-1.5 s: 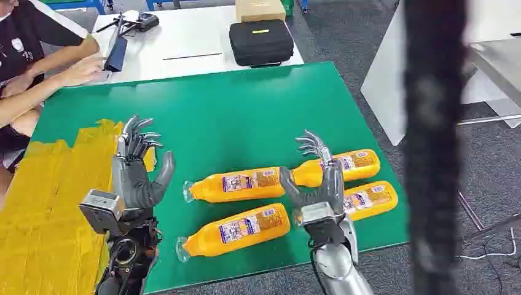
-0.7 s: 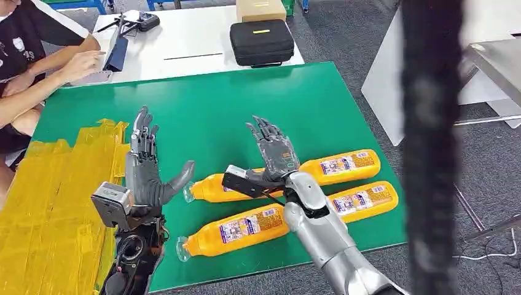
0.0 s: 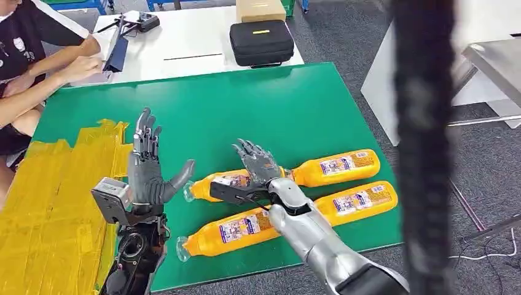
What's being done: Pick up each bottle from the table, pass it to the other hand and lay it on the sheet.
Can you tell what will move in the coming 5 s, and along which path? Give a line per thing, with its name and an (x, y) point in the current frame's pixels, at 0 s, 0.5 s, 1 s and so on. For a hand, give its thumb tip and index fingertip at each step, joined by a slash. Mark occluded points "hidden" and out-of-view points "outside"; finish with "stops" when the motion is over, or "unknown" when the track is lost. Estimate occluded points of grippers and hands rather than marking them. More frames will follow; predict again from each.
orange bottle with clear cap: (238, 185) (240, 180) (243, 176) (244, 169) (243, 161) (257, 137) (255, 125) (228, 144) (214, 155) (210, 158) (179, 145)
left robot hand: (192, 161)/(147, 108) (195, 162)/(152, 111) (198, 163)/(157, 113) (200, 164)/(162, 114) (202, 164)/(165, 113) (216, 171)/(189, 115) (232, 174)/(214, 114) (235, 171)/(215, 121) (233, 169)/(222, 125) (231, 168)/(221, 135) (204, 152)/(186, 133)
right robot hand: (236, 183)/(234, 145) (246, 186)/(246, 150) (256, 190)/(258, 155) (264, 191)/(266, 157) (267, 187)/(269, 153) (268, 170)/(283, 140) (256, 164)/(279, 135) (234, 184)/(253, 147) (225, 194)/(241, 154) (224, 195)/(241, 157) (224, 199)/(243, 145)
person's right hand: (92, 58)/(103, 61) (94, 57)/(105, 60) (96, 57)/(108, 58) (94, 57)/(106, 59) (86, 57)/(97, 63) (67, 41)/(76, 51) outside outside outside outside outside

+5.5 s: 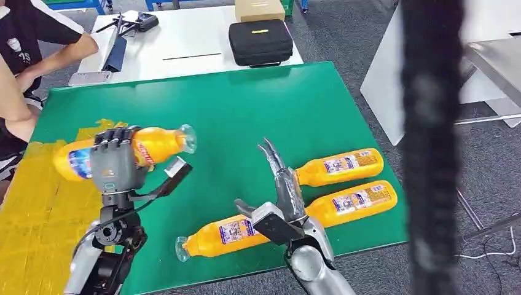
orange bottle with clear cap: (121, 152) (101, 174) (91, 189) (94, 186) (99, 185) (101, 183) (104, 168) (129, 99) (135, 71) (130, 70) (130, 70)
orange bottle with clear cap: (237, 231) (237, 231) (237, 231) (237, 231) (235, 231) (233, 227) (235, 217) (246, 207) (251, 200) stops
left robot hand: (147, 167)/(133, 127) (129, 181)/(119, 151) (121, 197)/(104, 157) (121, 200)/(98, 156) (129, 195)/(107, 142) (135, 191)/(112, 128) (135, 190)/(110, 117) (134, 196)/(108, 126) (134, 196)/(108, 130) (135, 194)/(110, 131) (139, 191)/(116, 132)
right robot hand: (236, 200)/(259, 145) (239, 214)/(247, 158) (242, 224)/(236, 170) (246, 232)/(234, 184) (244, 234)/(230, 187) (242, 231)/(228, 186) (240, 223)/(228, 178) (241, 220)/(234, 169) (241, 215)/(241, 160) (255, 221)/(254, 169) (267, 222)/(268, 180)
person's right hand: outside outside outside outside outside outside (91, 157)/(85, 176) (125, 107)/(133, 117) (126, 80)/(138, 88) (88, 59)/(95, 66) (75, 52)/(81, 61)
person's left hand: (16, 79)/(15, 93) (9, 82)/(7, 95) (9, 82)/(8, 95) (10, 82)/(8, 96) (12, 85)/(10, 99) (13, 89)/(8, 102) (12, 92)/(5, 105) (14, 85)/(8, 96) (16, 80)/(11, 92) (20, 82)/(16, 96) (21, 82)/(17, 96)

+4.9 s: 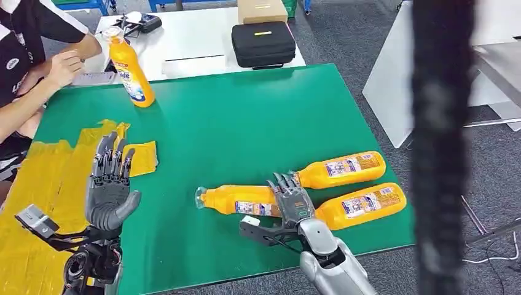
orange bottle with clear cap: (251, 200) (252, 193) (253, 189) (253, 190) (253, 181) (264, 161) (274, 152) (249, 162) (213, 176) (210, 176) (194, 178)
orange bottle with clear cap: (336, 169) (330, 160) stops
left robot hand: (138, 192)/(115, 132) (142, 190)/(120, 133) (145, 190)/(124, 133) (146, 190)/(124, 133) (148, 189)/(127, 133) (172, 192)/(159, 134) (205, 204)/(201, 137) (225, 205)/(222, 136) (234, 197)/(232, 136) (229, 192)/(234, 153) (211, 187)/(207, 154)
right robot hand: (267, 223)/(268, 181) (268, 217)/(268, 176) (269, 214)/(269, 174) (271, 215)/(272, 175) (272, 212)/(276, 169) (268, 197)/(291, 162) (265, 188)/(301, 160) (248, 201)/(275, 164) (225, 217)/(240, 169) (220, 215)/(234, 168) (215, 228)/(226, 170)

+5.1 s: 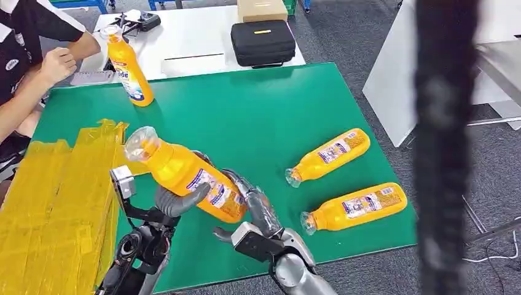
orange bottle with clear cap: (191, 178) (152, 162) (119, 152) (101, 178) (97, 185) (115, 175) (114, 162) (76, 94) (83, 81) (92, 79) (95, 81)
left robot hand: (208, 186)/(202, 154) (169, 174)/(163, 138) (137, 167)/(129, 127) (120, 188)/(111, 154) (113, 195)/(103, 161) (123, 185)/(101, 145) (114, 178)/(81, 148) (103, 155)/(83, 136) (119, 155)/(89, 129) (124, 153)/(91, 125) (124, 152)/(91, 125)
right robot hand: (214, 231)/(224, 170) (250, 203)/(276, 148) (283, 180)/(323, 130) (287, 182)/(327, 133) (288, 184)/(326, 136) (286, 186)/(322, 137) (285, 184)/(313, 136) (303, 176)/(307, 129) (326, 161)/(331, 119) (347, 157)/(341, 118) (352, 162)/(339, 123)
person's right hand: (68, 49)/(75, 59) (68, 49)/(75, 59) (67, 50)/(74, 60) (66, 49)/(73, 59) (66, 50)/(74, 59) (71, 59)/(79, 68) (65, 82)/(73, 93) (46, 76)/(51, 88) (78, 91)/(88, 101) (88, 97)/(101, 110) (77, 86)/(89, 100)

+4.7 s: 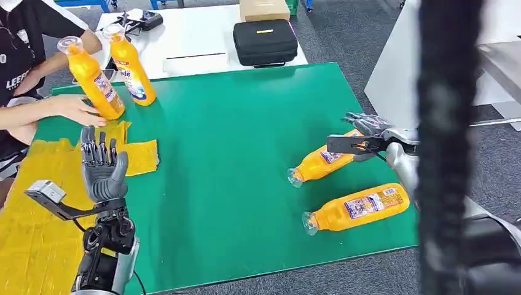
orange bottle with clear cap: (330, 156) (328, 157) (325, 158) (324, 160) (320, 164) (315, 170) (315, 170) (316, 171) (316, 172) (319, 176) (320, 178)
left robot hand: (124, 152)/(90, 125) (123, 151)/(91, 125) (123, 150)/(92, 125) (124, 149)/(93, 126) (124, 150)/(93, 130) (121, 151)/(90, 133) (118, 153)/(86, 136) (115, 157)/(84, 142) (117, 159)/(86, 145) (121, 157)/(92, 144) (124, 155)/(96, 143)
right robot hand: (355, 159)/(342, 119) (351, 165)/(338, 126) (346, 171)/(334, 133) (344, 175)/(332, 138) (343, 177)/(331, 140) (342, 178)/(329, 143) (340, 176)/(322, 141) (332, 168)/(310, 133) (336, 174)/(313, 141) (342, 184)/(320, 150) (343, 191)/(324, 156)
person's right hand: (86, 97)/(99, 112) (71, 79)/(82, 92) (56, 62)/(65, 72) (46, 56)/(54, 64) (43, 63)/(51, 72) (41, 64)/(48, 73) (42, 63)/(49, 72) (42, 61)/(49, 70) (43, 58)/(51, 68) (46, 57)/(54, 68) (49, 57)/(57, 67)
person's left hand: (19, 81)/(14, 94) (17, 82)/(12, 95) (14, 84)/(11, 97) (13, 86)/(9, 99) (12, 89)/(9, 101) (12, 88)/(9, 101) (12, 87)/(9, 100) (12, 86)/(8, 99) outside outside outside

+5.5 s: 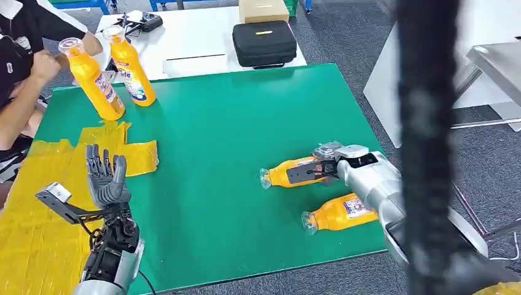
orange bottle with clear cap: (306, 170) (280, 131) (262, 142) (242, 151) (223, 158) (207, 162) (186, 165) (165, 168) (138, 171) (120, 176) (133, 183)
left robot hand: (121, 156)/(94, 144) (152, 166)/(119, 145) (194, 173)/(170, 134) (223, 177)/(203, 127) (229, 177)/(207, 130) (222, 177)/(200, 138) (202, 176)/(179, 144) (183, 176)/(158, 150) (162, 179)/(145, 150) (151, 187)/(150, 151) (156, 196)/(164, 165)
right robot hand: (326, 183)/(313, 152) (291, 158)/(296, 123) (258, 168)/(275, 140) (233, 180)/(255, 152) (221, 191)/(239, 155) (217, 195)/(234, 154) (221, 193)/(237, 144) (225, 191)/(241, 135) (244, 182)/(265, 122) (273, 172)/(302, 113) (282, 174)/(313, 115)
person's right hand: (49, 52)/(59, 64) (50, 53)/(60, 64) (49, 52)/(58, 63) (49, 52)/(57, 62) (44, 48)/(52, 59) (38, 44)/(47, 55) (40, 48)/(49, 59) (41, 52)/(51, 63) (43, 53)/(53, 64) (50, 52)/(60, 62) (65, 52)/(75, 64)

